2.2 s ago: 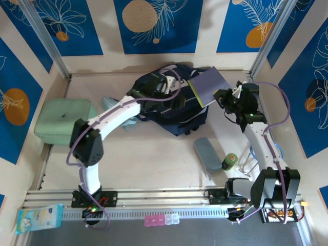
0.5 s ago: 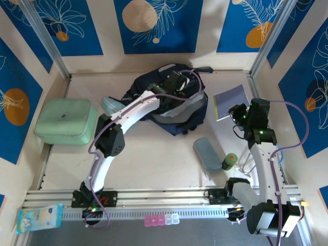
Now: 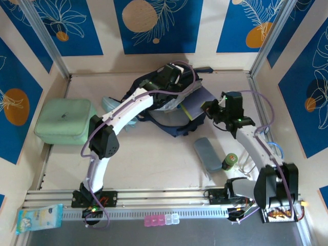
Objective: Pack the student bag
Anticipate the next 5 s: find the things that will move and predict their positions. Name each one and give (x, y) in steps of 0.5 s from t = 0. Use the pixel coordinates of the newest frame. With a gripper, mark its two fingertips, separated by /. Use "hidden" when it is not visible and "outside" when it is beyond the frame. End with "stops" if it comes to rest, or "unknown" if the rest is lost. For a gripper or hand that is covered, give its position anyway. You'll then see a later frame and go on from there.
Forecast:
robot's left gripper: (173, 86)/(173, 86) (171, 84)/(171, 84) (171, 84)/(171, 84) (171, 84)/(171, 84) (173, 95)/(182, 96) (140, 105)/(148, 102) (135, 103)/(143, 101) (141, 104)/(141, 104) (142, 105)/(142, 105) (150, 109)/(150, 109) (151, 108)/(151, 108)
robot's right gripper: (202, 106)/(203, 107) (182, 104)/(183, 104) (172, 96)/(173, 98) (185, 96)/(188, 105) (205, 106)/(212, 116) (196, 110)/(204, 119) (194, 112)/(201, 119) (195, 113)/(201, 119) (196, 100)/(201, 104) (206, 92)/(214, 98) (174, 113)/(180, 113)

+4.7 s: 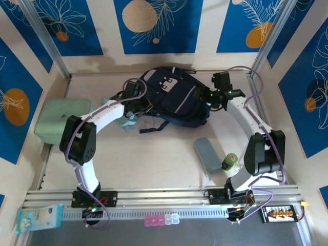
navy blue backpack: (171, 97) (172, 97) (172, 96) (173, 96) (173, 96) (174, 96) (173, 96) (173, 96) (173, 96) (168, 96) (162, 96)
robot's left gripper: (151, 108)/(151, 108) (152, 107)/(152, 107) (153, 108)/(153, 108) (154, 108)/(154, 108) (154, 108)/(154, 108) (154, 109)/(154, 109) (152, 109)/(152, 109) (152, 110)/(152, 110) (151, 108)/(153, 107) (134, 106)/(144, 100) (137, 117)/(145, 110)
robot's right gripper: (198, 96)/(207, 100) (165, 117)/(170, 117) (160, 117)/(165, 117) (160, 114)/(166, 114) (164, 113)/(167, 113) (181, 119)/(183, 119) (179, 119)/(182, 119) (187, 122)/(187, 122) (192, 126)/(192, 126) (168, 119)/(168, 119) (162, 119)/(162, 119)

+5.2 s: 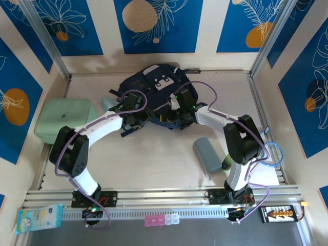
robot's left gripper: (141, 123)/(150, 116) (148, 121)/(156, 113) (152, 120)/(153, 119) (154, 120)/(154, 120) (153, 119)/(154, 119) (136, 112)/(145, 108) (136, 125)/(144, 119) (141, 124)/(147, 117) (145, 122)/(145, 122) stops
robot's right gripper: (162, 119)/(162, 119) (161, 120)/(162, 120) (166, 127)/(167, 127) (184, 125)/(184, 125) (185, 125)/(186, 125) (163, 126)/(163, 126) (155, 125)/(156, 125) (153, 129)/(153, 129) (159, 128)/(159, 128) (173, 127)/(173, 127) (184, 122)/(184, 122)

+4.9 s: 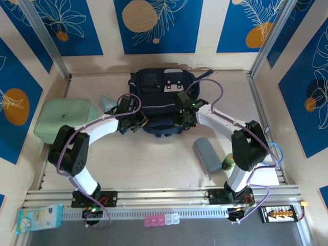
robot's left gripper: (145, 121)/(145, 121) (147, 121)/(147, 121) (148, 119)/(148, 119) (142, 117)/(146, 115) (133, 118)/(143, 112) (143, 126)/(149, 120) (145, 125)/(145, 125) (142, 126)/(142, 126) (145, 127)/(145, 127) (148, 128)/(148, 128) (153, 126)/(164, 126)
robot's right gripper: (182, 123)/(182, 123) (189, 121)/(190, 121) (196, 117)/(196, 117) (185, 126)/(186, 126) (166, 128)/(167, 128) (163, 130)/(163, 130) (167, 133)/(167, 133) (187, 123)/(188, 123) (194, 118)/(196, 118) (198, 113)/(206, 115) (198, 107)/(206, 110)

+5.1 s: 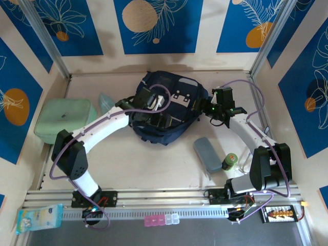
robot's left gripper: (152, 119)/(167, 122) (160, 111)/(168, 125) (160, 114)/(163, 124) (162, 115)/(164, 124) (164, 111)/(164, 111) (161, 112)/(161, 112) (161, 111)/(161, 111) (161, 112)/(161, 112) stops
robot's right gripper: (197, 106)/(207, 110) (203, 104)/(217, 111) (203, 104)/(216, 112) (203, 104)/(215, 113) (197, 99)/(208, 107) (188, 97)/(196, 103) (185, 103)/(193, 110) (193, 91)/(199, 97) (190, 96)/(195, 100) (189, 102)/(192, 105) (190, 106)/(191, 108)

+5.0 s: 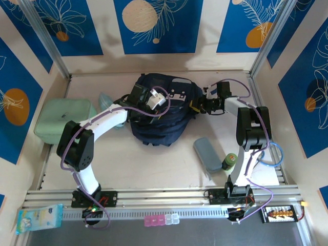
robot's left gripper: (160, 114)/(160, 114) (159, 114)/(159, 114) (161, 114)/(161, 114) (160, 115)/(160, 115) (162, 112)/(162, 112) (163, 112)/(163, 112) (164, 112)/(164, 112) (164, 113)/(164, 113) (164, 113)/(164, 113) (161, 111)/(165, 114) (161, 121)/(169, 122)
robot's right gripper: (190, 106)/(191, 108) (191, 107)/(191, 107) (185, 116)/(186, 116) (177, 119)/(178, 120) (174, 121)/(177, 122) (187, 108)/(191, 115) (186, 104)/(189, 112) (181, 104)/(184, 112) (180, 103)/(183, 112) (176, 105)/(178, 110) (177, 108)/(178, 110)

